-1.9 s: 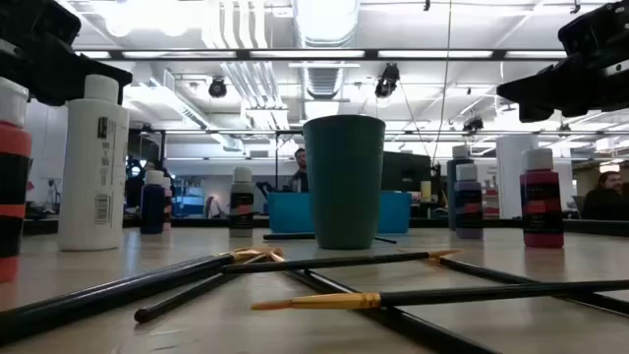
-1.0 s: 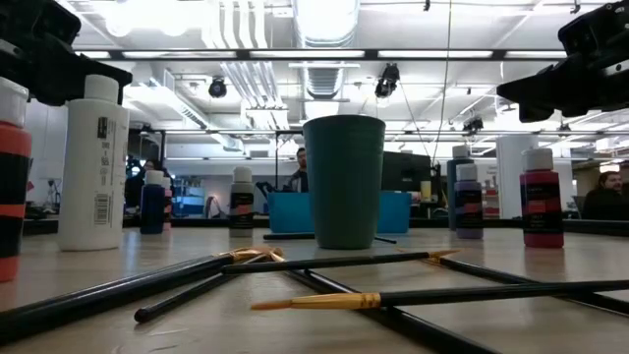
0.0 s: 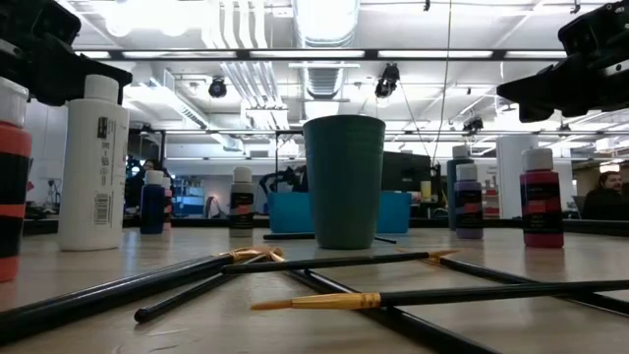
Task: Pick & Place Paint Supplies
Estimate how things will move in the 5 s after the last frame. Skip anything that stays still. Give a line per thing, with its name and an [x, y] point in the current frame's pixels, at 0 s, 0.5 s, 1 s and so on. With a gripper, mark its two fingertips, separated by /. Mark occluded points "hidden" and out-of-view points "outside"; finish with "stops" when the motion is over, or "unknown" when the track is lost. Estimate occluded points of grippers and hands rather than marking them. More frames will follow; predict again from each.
robot's right gripper: [498, 92]/[498, 92] [498, 92]/[498, 92] [496, 71]/[495, 71] outside outside [388, 5]/[388, 5] [355, 22]/[355, 22] [336, 50]/[337, 51] [326, 94]/[338, 101] [306, 127]/[321, 133] [298, 139]/[315, 144]

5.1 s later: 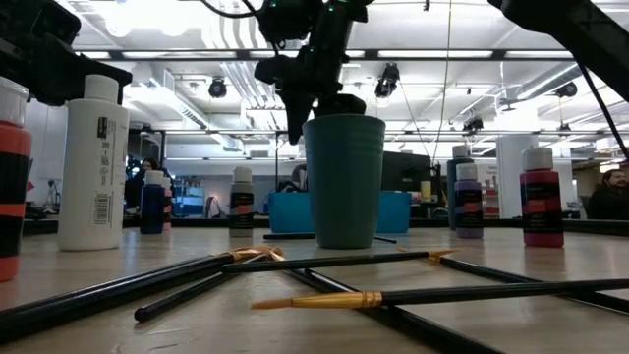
robot's right gripper: [295, 145]/[311, 150] [301, 180]/[315, 181] [314, 200]/[332, 199] [311, 199]/[328, 199] [307, 202]/[327, 203] [307, 201]/[326, 202] [310, 201]/[327, 202] [308, 200]/[329, 200] [303, 199]/[321, 200] [303, 207]/[319, 209] [307, 227]/[325, 228]

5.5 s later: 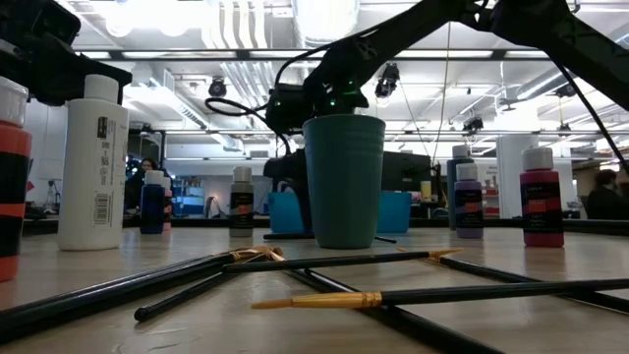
thin black paintbrush: [359, 237] [360, 235] [362, 232] hidden hidden [342, 2] [345, 17] [336, 46] [327, 75] [326, 105] [328, 128]
robot's right gripper: [308, 233]/[324, 234] [314, 234]/[319, 234] [312, 206]/[312, 206] [306, 79]/[306, 79] outside outside outside outside [312, 35]/[312, 35] [307, 66]/[307, 66] [310, 82]/[310, 82]

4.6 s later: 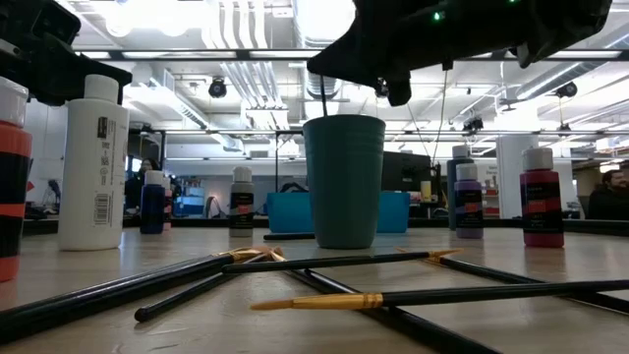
thin black paintbrush: [325, 111] [328, 133] [329, 144] [332, 155] [335, 166] [337, 173] hidden hidden hidden hidden hidden
robot's right gripper: [308, 71]/[308, 71] [310, 90]/[310, 90] [309, 102]/[309, 102] [311, 112]/[311, 112] [308, 101]/[312, 104] [316, 31]/[325, 47] outside outside outside outside outside

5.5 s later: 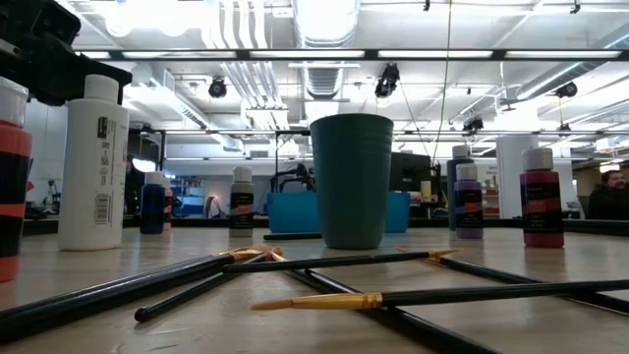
black paintbrush with gold ferrule: [341, 261] [341, 261] [341, 261] [341, 261] [340, 258] [338, 253] [350, 206] [407, 31] hidden [355, 29] [359, 34]
black paintbrush with gold ferrule: [452, 294] [452, 294] [452, 294] [452, 294] [454, 294] [457, 293] [461, 295] [470, 307] [484, 322] hidden hidden
robot's right gripper: outside/[448, 1] [505, 121]/[470, 121] [485, 203]/[454, 198] [471, 238]/[442, 232] [474, 256]/[445, 248] [460, 265]/[450, 261] [457, 238]/[457, 238] [428, 37]/[428, 37] outside [376, 15]/[376, 15] [383, 14]/[383, 14]

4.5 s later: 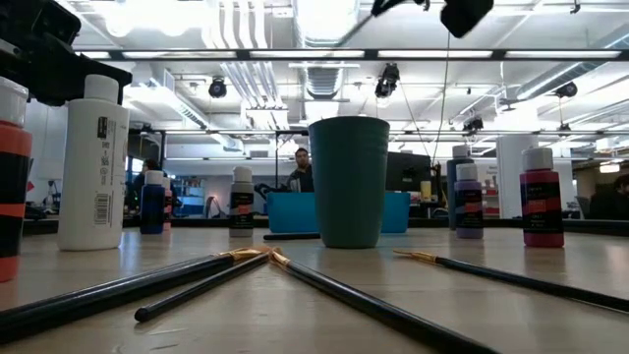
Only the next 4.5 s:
black paintbrush with gold ferrule: [355, 29] [359, 34] [363, 39] [371, 47] [373, 65] [372, 89] [371, 113] [360, 118] [356, 127] [354, 131]
robot's right gripper: [376, 15]/[376, 15] [383, 14]/[383, 14] [386, 13]/[386, 13] [395, 21]/[395, 21] [395, 27]/[394, 27] [387, 53]/[387, 53] [379, 85]/[379, 85] [367, 88]/[367, 88] [363, 97]/[363, 97] [359, 102]/[359, 102]

